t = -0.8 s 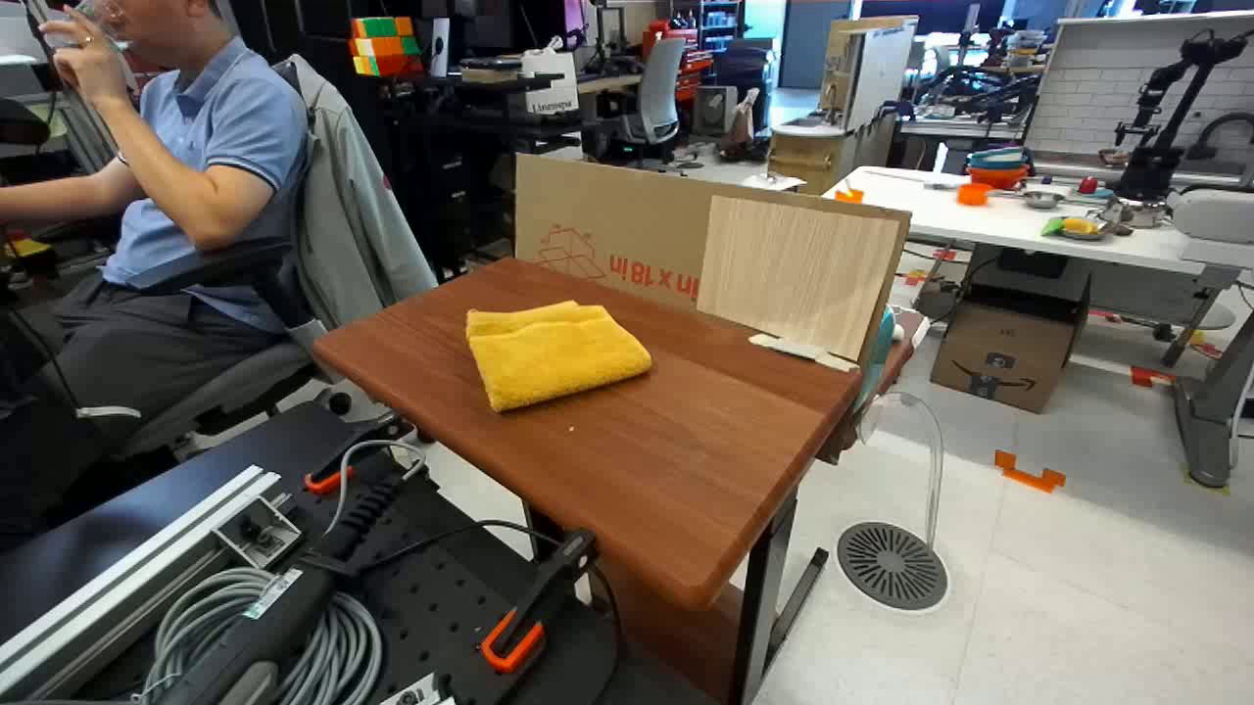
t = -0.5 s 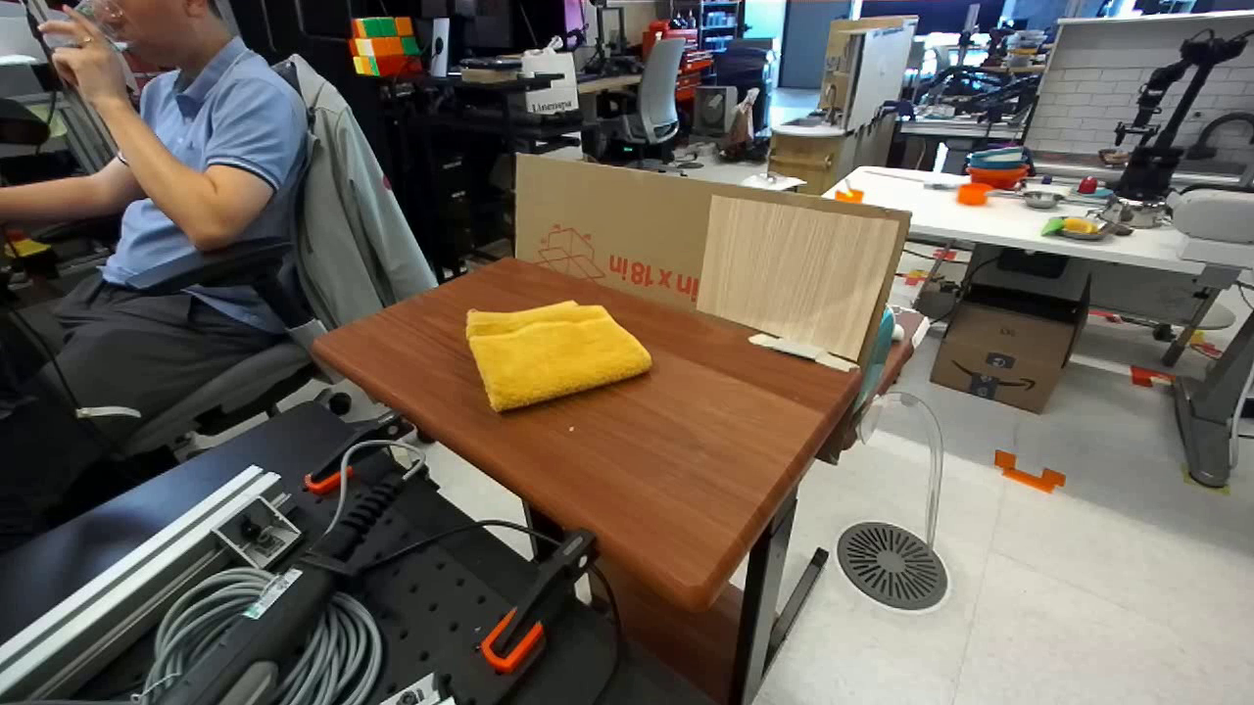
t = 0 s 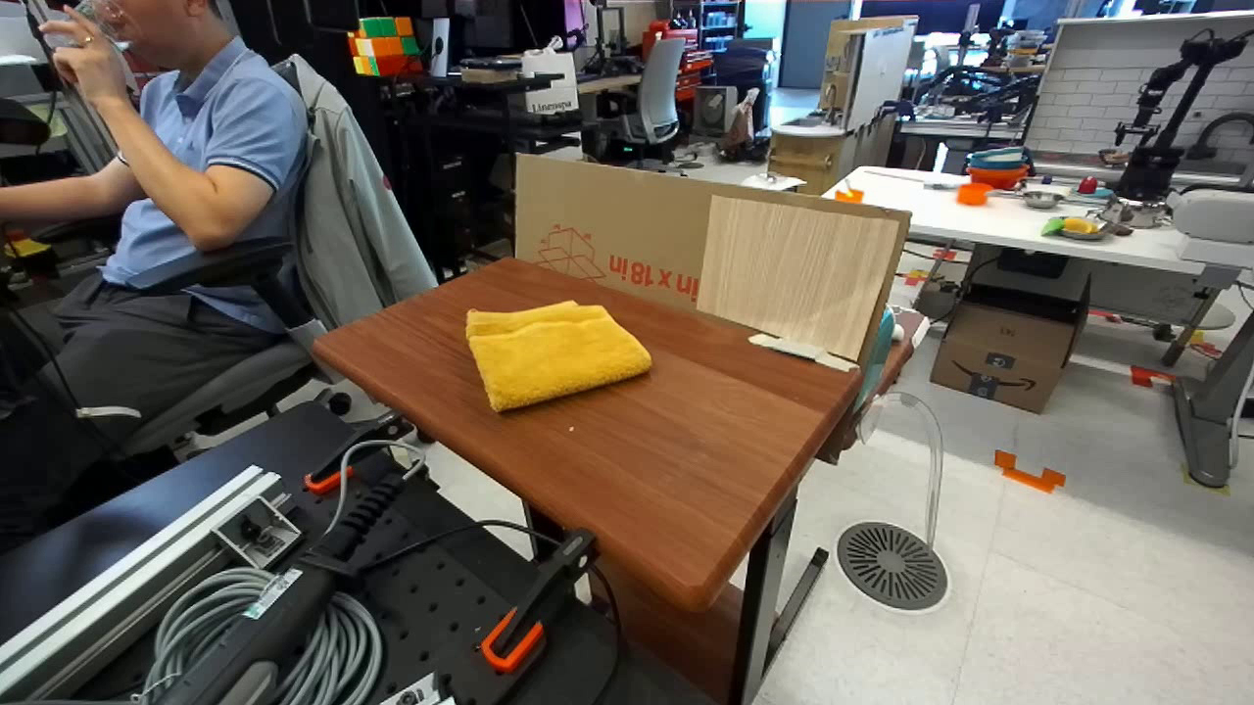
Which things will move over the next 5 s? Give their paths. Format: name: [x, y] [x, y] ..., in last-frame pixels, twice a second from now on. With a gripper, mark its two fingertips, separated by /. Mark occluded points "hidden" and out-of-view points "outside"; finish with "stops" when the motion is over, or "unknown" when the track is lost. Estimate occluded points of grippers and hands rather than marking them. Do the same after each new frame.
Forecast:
gripper: [337, 25]/[301, 42] [399, 29]/[347, 36] [481, 129]/[448, 119] [526, 183]/[459, 184] [541, 182]/[460, 187] [577, 200]/[477, 213] [571, 223]/[477, 231] [543, 250]/[461, 260] [547, 246]/[466, 255] [534, 285]/[468, 282] [547, 335]/[486, 325]

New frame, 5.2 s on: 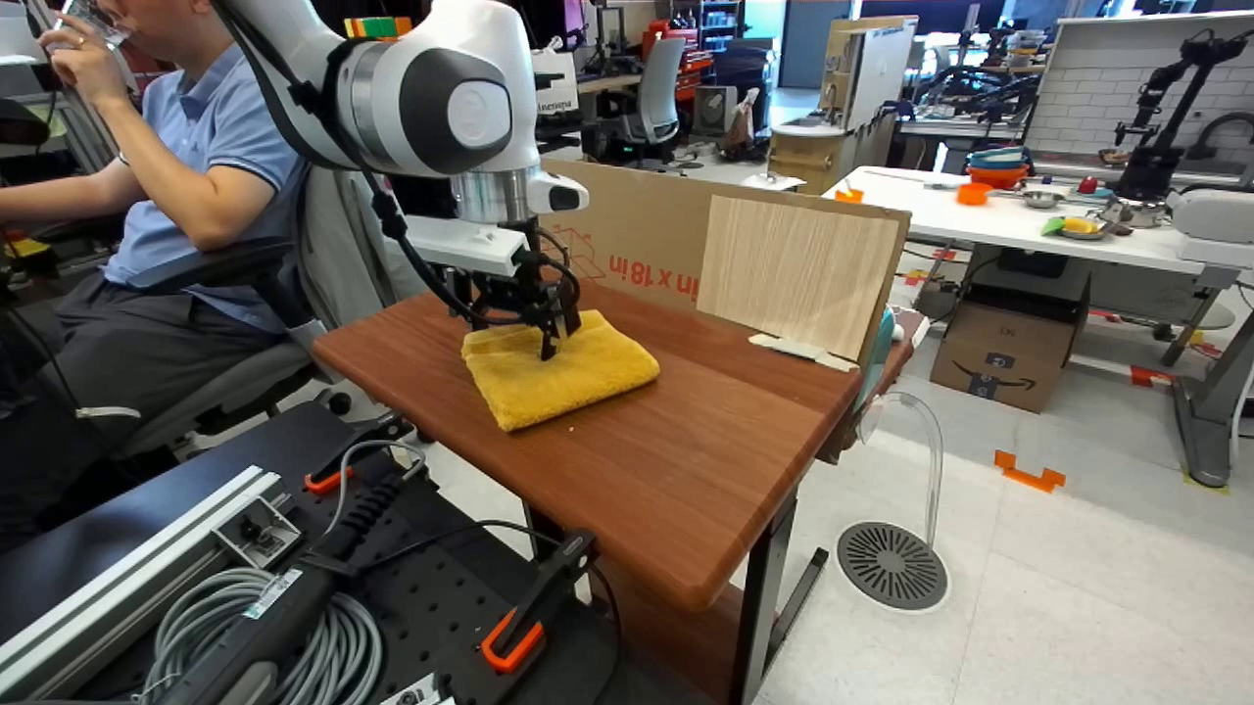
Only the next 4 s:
folded yellow towel: [558, 368] [542, 385] [504, 341] [506, 325] [511, 313] [503, 302] [498, 302] [541, 331] [568, 388]
gripper: [547, 365]/[486, 351] [537, 390]/[476, 368] [495, 328]/[440, 315] [499, 310]/[452, 297] [509, 295]/[463, 282] [492, 291]/[448, 280] [495, 298]/[452, 285] [536, 322]/[491, 305] [563, 371]/[517, 344]

